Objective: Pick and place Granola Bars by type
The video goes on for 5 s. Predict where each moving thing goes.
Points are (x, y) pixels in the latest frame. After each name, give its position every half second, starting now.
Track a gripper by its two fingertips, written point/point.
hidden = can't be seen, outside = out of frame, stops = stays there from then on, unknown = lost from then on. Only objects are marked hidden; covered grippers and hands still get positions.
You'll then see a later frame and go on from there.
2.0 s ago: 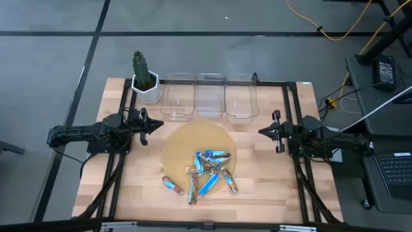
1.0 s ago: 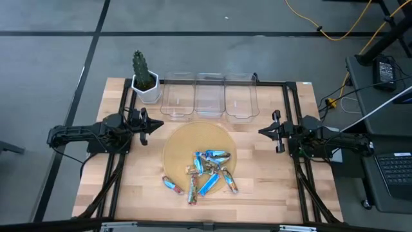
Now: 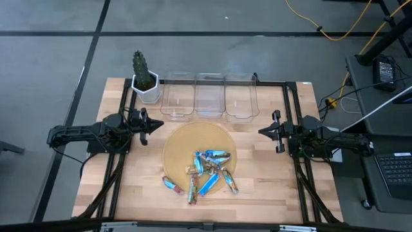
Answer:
robot's left gripper: (164, 123)/(164, 123) (164, 123)/(164, 123) (164, 123)/(164, 123) (164, 123)/(164, 123) (164, 123)/(164, 123) (164, 122)/(164, 122) (161, 115)/(161, 115) (158, 107)/(158, 108) (169, 131)/(168, 131) (166, 163)/(166, 164) (165, 169)/(163, 176)
robot's right gripper: (259, 132)/(259, 131) (259, 132)/(259, 131) (259, 132)/(259, 131) (259, 132)/(259, 131) (259, 132)/(259, 131) (259, 130)/(259, 129) (262, 124)/(262, 123) (265, 115)/(265, 114) (258, 109)/(258, 108) stops

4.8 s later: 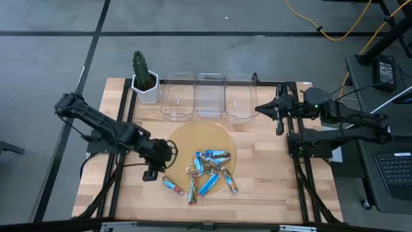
blue and red granola bar: (173, 186) (173, 186) (173, 186) (173, 186) (173, 186) (173, 185) (175, 173) (183, 135) (189, 127) (191, 119) (188, 93)
robot's left gripper: (165, 168)/(164, 172) (166, 169)/(163, 179) (164, 173)/(161, 184) (169, 175)/(166, 185) (167, 178)/(165, 185) (166, 182)/(165, 184) (169, 167)/(169, 167) (175, 134)/(175, 134) (180, 126)/(180, 126) (182, 119)/(182, 119) (180, 82)/(180, 82)
robot's right gripper: (255, 109)/(255, 108) (255, 109)/(255, 108) (255, 109)/(255, 108) (255, 110)/(255, 109) (255, 110)/(255, 109) (255, 110)/(255, 109) (255, 110)/(255, 109) (255, 110)/(255, 109) (251, 113)/(251, 109) (246, 118)/(246, 105) (247, 115)/(247, 102)

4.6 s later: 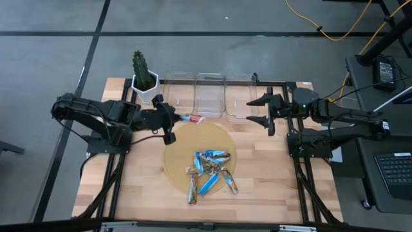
blue and red granola bar: (191, 118) (187, 87) (184, 71) (183, 79) (181, 88) (179, 94) (180, 98) stops
robot's left gripper: (182, 116)/(182, 116) (178, 76)/(178, 76) (176, 68)/(176, 68) (176, 75)/(176, 75) (171, 90)/(171, 90) (172, 96)/(172, 97) (176, 100)/(176, 101) (175, 100)/(177, 102) (184, 96)/(185, 100) (184, 126)/(184, 130) (181, 152)/(180, 155)

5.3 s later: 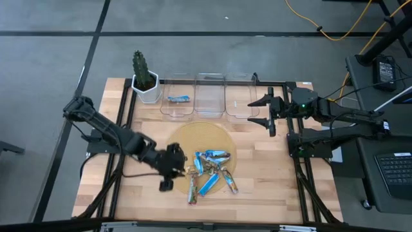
brown and blue granola bar: (192, 190) hidden (192, 190) (192, 190) hidden hidden hidden hidden (165, 106) hidden hidden
robot's left gripper: (185, 173)/(185, 176) (195, 195)/(196, 196) (191, 193)/(196, 200) (187, 191)/(194, 199) (191, 195)/(196, 201) (189, 194)/(189, 194) (178, 155)/(178, 155) (176, 131)/(176, 131) (160, 96)/(161, 96) (167, 65)/(167, 65) (170, 71)/(171, 71)

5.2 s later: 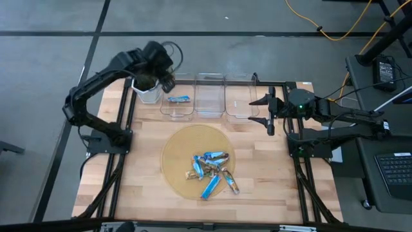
robot's left gripper: (171, 78)/(172, 79) (176, 92)/(176, 92) (181, 101)/(181, 101) (180, 107)/(180, 107) (180, 106)/(181, 108) (182, 98)/(183, 102) (185, 113)/(185, 117) stops
robot's right gripper: (248, 118)/(249, 104) (248, 116)/(250, 102) (248, 116)/(250, 102) (248, 115)/(250, 103) (248, 116)/(250, 103) (248, 117)/(250, 104) (247, 122)/(248, 109) (247, 149)/(244, 135) (241, 185)/(241, 173) (228, 186)/(236, 180) (229, 185)/(237, 180)

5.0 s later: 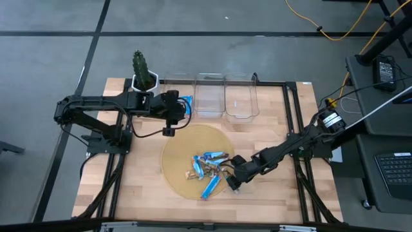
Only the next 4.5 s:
blue and orange granola bar: (230, 181) (230, 181) (230, 181) (230, 181) (230, 181) (232, 178) (243, 154) (255, 123) (257, 98) (256, 78)
robot's right gripper: (229, 185)/(237, 180) (232, 182)/(234, 181) (232, 180)/(235, 178) (230, 181)/(235, 178) (230, 185)/(230, 185) (233, 180)/(233, 180) (244, 157)/(244, 157) (258, 120)/(258, 120) (257, 101)/(257, 101) (253, 76)/(253, 76)

